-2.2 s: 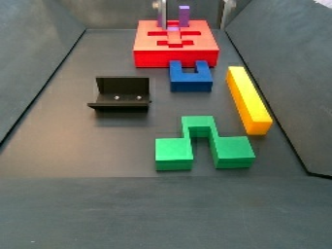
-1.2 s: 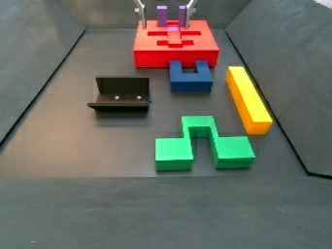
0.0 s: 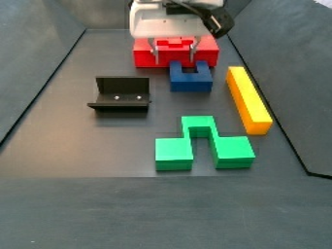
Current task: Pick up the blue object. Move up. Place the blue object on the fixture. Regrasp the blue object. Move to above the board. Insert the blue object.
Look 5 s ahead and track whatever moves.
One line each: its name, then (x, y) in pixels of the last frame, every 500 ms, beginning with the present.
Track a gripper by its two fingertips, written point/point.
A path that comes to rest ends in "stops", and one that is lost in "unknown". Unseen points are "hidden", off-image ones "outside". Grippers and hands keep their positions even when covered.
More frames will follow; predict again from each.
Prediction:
blue U-shaped block: (191, 77) (190, 77) (188, 77) (187, 76) (186, 76) (184, 72) (184, 62) (179, 54) (165, 43) (152, 32) (133, 33)
gripper: (157, 61)/(188, 60) (153, 66)/(183, 65) (160, 71)/(179, 70) (163, 71)/(176, 71) (160, 68)/(173, 68) (159, 69)/(172, 68) (158, 51)/(173, 51) (152, 49)/(167, 49) (137, 35)/(153, 36) (124, 24)/(142, 22) (106, 20)/(124, 20)

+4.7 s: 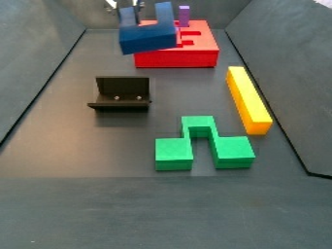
blue U-shaped block: (147, 30) (124, 35) (115, 38) (111, 42) (115, 51) (117, 71) (115, 81) (116, 81) (118, 81) stops
gripper: (117, 22)/(135, 20) (100, 18)/(118, 20) (87, 15)/(106, 20) (82, 19)/(101, 21) (86, 35)/(104, 35) (89, 52)/(107, 53) (87, 62)/(105, 62) (87, 63)/(105, 63) (84, 61)/(115, 62) (76, 57)/(116, 58) (71, 43)/(112, 43)

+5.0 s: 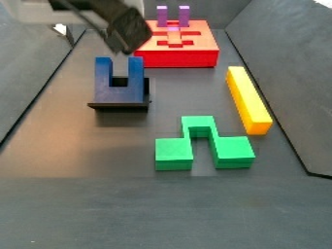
gripper: (71, 43)/(112, 43) (65, 45)/(108, 45) (56, 43)/(100, 47) (58, 39)/(99, 45) (68, 43)/(106, 48) (78, 56)/(115, 56) (83, 61)/(120, 61) (85, 69)/(122, 69) (86, 70)/(123, 70) (93, 71)/(116, 70) (95, 70)/(112, 70)

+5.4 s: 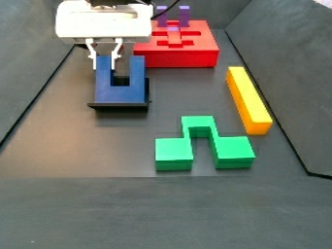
blue U-shaped block: (120, 80) (117, 64) (113, 43) hidden hidden hidden hidden hidden (171, 1) (170, 8) (177, 15)
gripper: (96, 70)/(112, 70) (97, 70)/(114, 70) (85, 32)/(104, 32) outside outside outside outside outside outside outside (155, 4)/(169, 4)

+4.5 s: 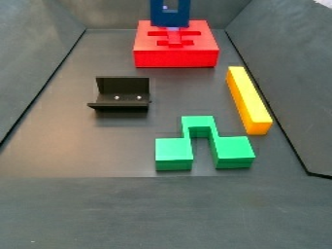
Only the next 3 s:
blue U-shaped block: (170, 8) (177, 15) (177, 19) (178, 23) (176, 26) (175, 33) (174, 38)
gripper: outside (155, 4)/(169, 4) (156, 10)/(170, 10) (154, 13)/(168, 13) (153, 15)/(167, 15) (153, 28)/(166, 28) (153, 32)/(166, 31)

